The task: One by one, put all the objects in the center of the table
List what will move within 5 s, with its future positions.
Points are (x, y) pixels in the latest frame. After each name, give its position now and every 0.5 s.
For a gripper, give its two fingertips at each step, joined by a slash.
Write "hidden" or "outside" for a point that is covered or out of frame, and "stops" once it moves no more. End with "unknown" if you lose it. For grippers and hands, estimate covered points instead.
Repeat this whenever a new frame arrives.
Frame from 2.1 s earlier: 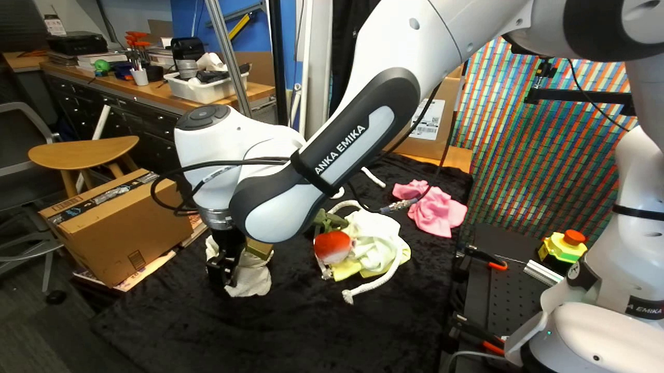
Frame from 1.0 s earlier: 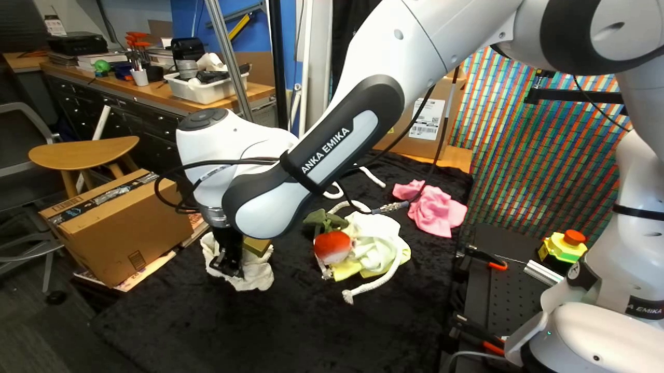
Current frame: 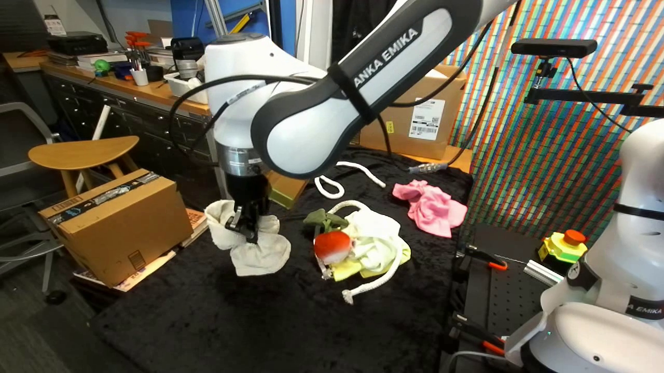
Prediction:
white towel: (249, 239) (288, 220) (327, 201) (350, 215) (355, 236) (352, 242) (349, 242) (347, 269) (347, 284) stops
gripper: (256, 236)/(253, 241) (291, 204)/(288, 208) (335, 196)/(333, 199) (361, 210)/(359, 213) (368, 238)/(366, 242) (368, 242)/(362, 256) (369, 228)/(351, 249) (369, 205)/(349, 221) (379, 168)/(357, 176) (391, 170)/(368, 176) (414, 182)/(389, 189)

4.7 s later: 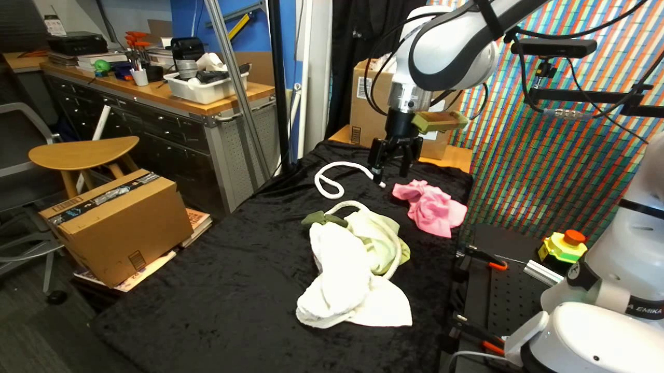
pink cloth: (433, 208) (433, 208) (433, 208) (433, 208) (433, 208) (433, 208) (433, 208) (427, 202) (415, 188) (391, 173) (365, 158)
gripper: (401, 176)/(377, 182) (424, 187)/(398, 194) (441, 197)/(415, 204) (451, 202)/(423, 211) (456, 206)/(427, 214) (450, 207)/(420, 213) (443, 208)/(419, 212) (430, 208)/(423, 209) (417, 187)/(415, 187) (402, 159)/(399, 159) (380, 134)/(377, 135)

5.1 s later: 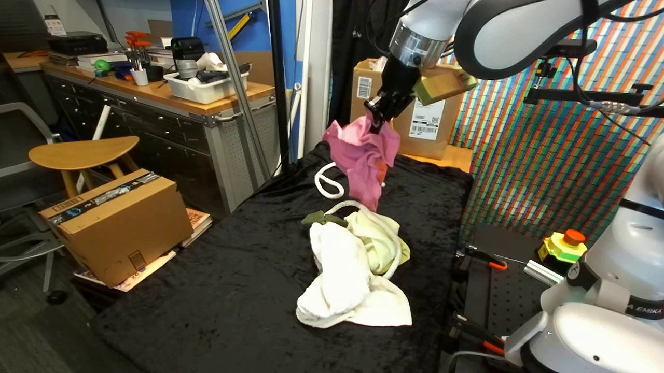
pink cloth: (361, 156) (332, 139) (327, 161) (335, 193) (332, 215) (330, 223) (328, 223) (329, 218) stops
gripper: (376, 131)/(374, 132) (354, 108)/(352, 110) (354, 125)/(353, 127) (354, 169)/(354, 171) (349, 202)/(349, 205) (347, 218)/(346, 223) (348, 206)/(344, 226) (345, 165)/(337, 185) (335, 143)/(325, 160) (335, 129)/(322, 143) (336, 134)/(323, 147)

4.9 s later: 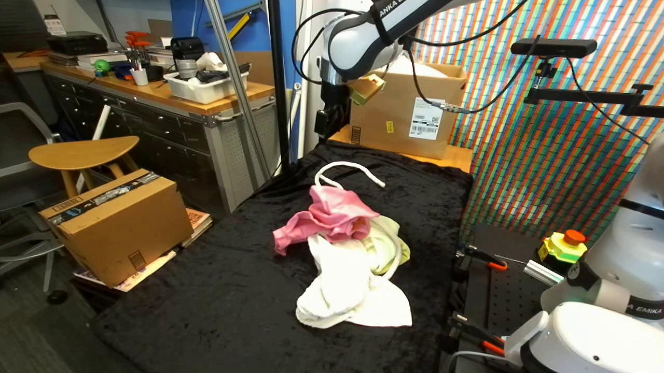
gripper: (337, 130)/(324, 143) (334, 144)/(321, 157) (333, 156)/(321, 168) (333, 167)/(322, 177) (335, 168)/(325, 178) (337, 179)/(326, 189) (337, 182)/(326, 192) (339, 182)/(328, 191) stops

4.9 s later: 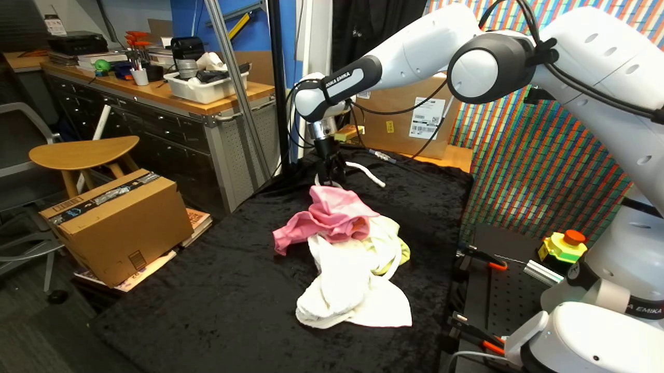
white rope: (341, 178) (341, 178) (341, 178) (341, 178) (341, 178) (341, 178) (341, 178) (340, 177) (339, 174) (339, 168) (336, 154)
gripper: (344, 182)/(333, 191) (345, 181)/(334, 190) (345, 181)/(334, 190) (345, 181)/(334, 190) (344, 179)/(334, 188) (342, 183)/(337, 187) (341, 183)/(337, 187) (333, 176)/(332, 176) (331, 172)/(331, 172) (332, 152)/(332, 152) (330, 128)/(330, 128)

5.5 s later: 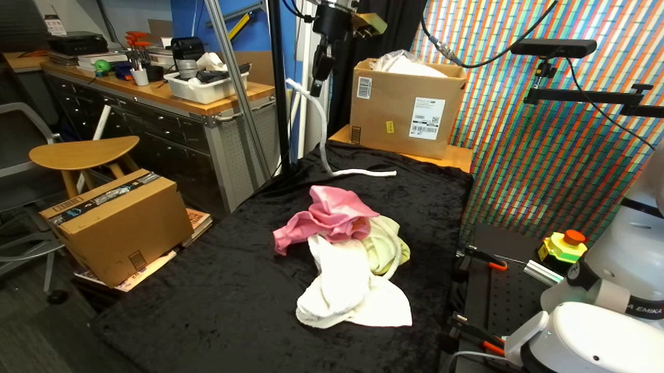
white rope: (332, 140) (315, 119) (299, 99) (310, 111) (318, 145) (323, 180) (329, 215) (333, 242) (335, 244) (340, 249) (340, 249)
gripper: (316, 96)/(316, 96) (300, 64)/(300, 64) (294, 41)/(295, 41) (313, 59)/(314, 59) (324, 101)/(326, 102) (365, 171)/(367, 171) (401, 230)/(402, 231) (375, 233)/(382, 240) (372, 216)/(380, 236) (394, 185)/(401, 205) (412, 145)/(422, 164)

